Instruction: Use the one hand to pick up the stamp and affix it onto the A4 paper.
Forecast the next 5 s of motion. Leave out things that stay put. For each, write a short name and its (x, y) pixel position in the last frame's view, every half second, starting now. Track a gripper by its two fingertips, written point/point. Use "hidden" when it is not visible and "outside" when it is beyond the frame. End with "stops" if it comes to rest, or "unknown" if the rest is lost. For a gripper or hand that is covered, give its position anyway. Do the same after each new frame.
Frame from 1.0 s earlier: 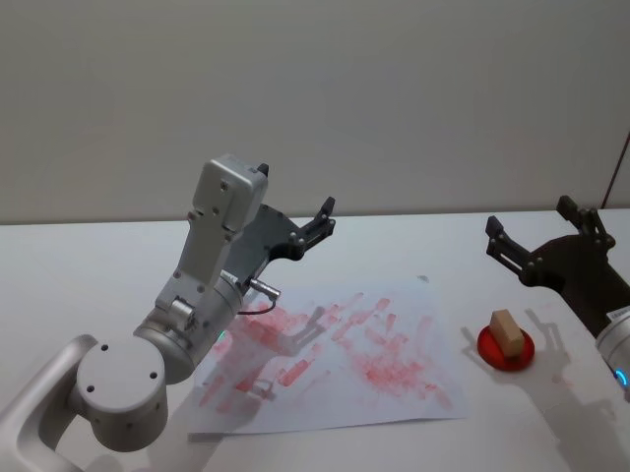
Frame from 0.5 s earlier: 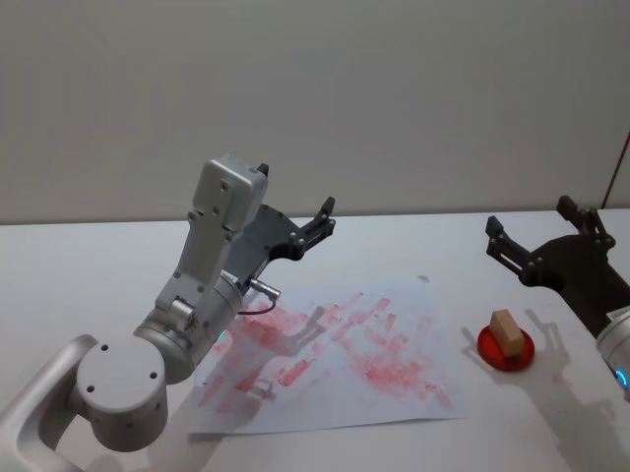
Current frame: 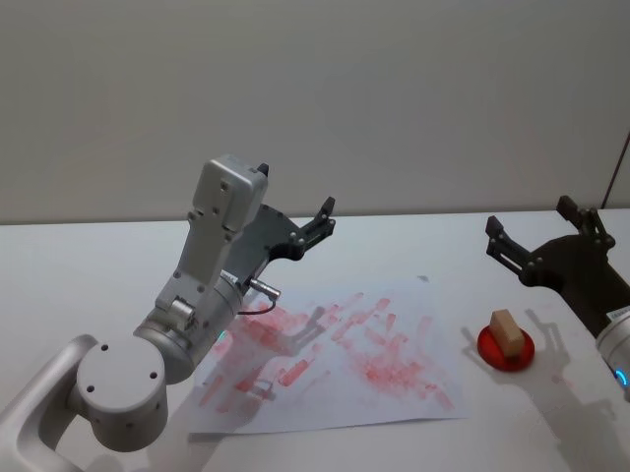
wooden block stamp: (506, 332) (506, 332) (506, 332) (506, 332) (506, 332) (506, 332) (506, 332) (508, 331) (490, 305) (440, 279) (396, 286)
robot's right gripper: (491, 225)/(558, 205) (491, 226)/(557, 206) (495, 267)/(563, 248) (518, 308)/(587, 290) (504, 322)/(568, 303) (487, 335)/(547, 317) (490, 336)/(531, 323) (502, 333)/(517, 329) (485, 308)/(498, 302) (436, 278)/(447, 271) (390, 288)/(400, 281)

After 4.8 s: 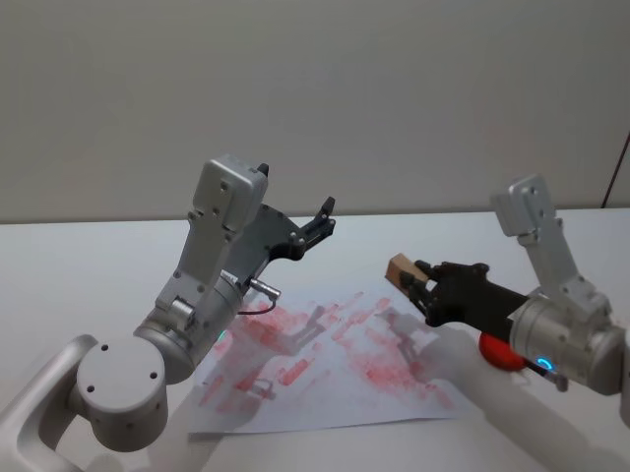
wooden block stamp: (407, 274) (380, 304) (378, 311) (377, 319) (383, 298) (413, 250) (463, 272) (500, 308) (505, 328) (511, 335) (524, 335)
round red ink pad: (507, 347) (507, 347) (507, 347) (507, 347) (507, 347) (507, 347) (507, 347) (507, 347) (507, 347) (511, 346) (521, 345)
white paper with red ink marks: (326, 356) (326, 356) (326, 352) (326, 349) (332, 340) stops
robot's right gripper: (404, 279)/(415, 271) (379, 305)/(388, 298) (373, 339)/(382, 333) (375, 342)/(383, 334) (382, 304)/(390, 296) (413, 258)/(423, 250) (470, 270)/(482, 264) (498, 315)/(510, 310) (502, 345)/(518, 338) (489, 357)/(530, 341) (485, 362)/(537, 342)

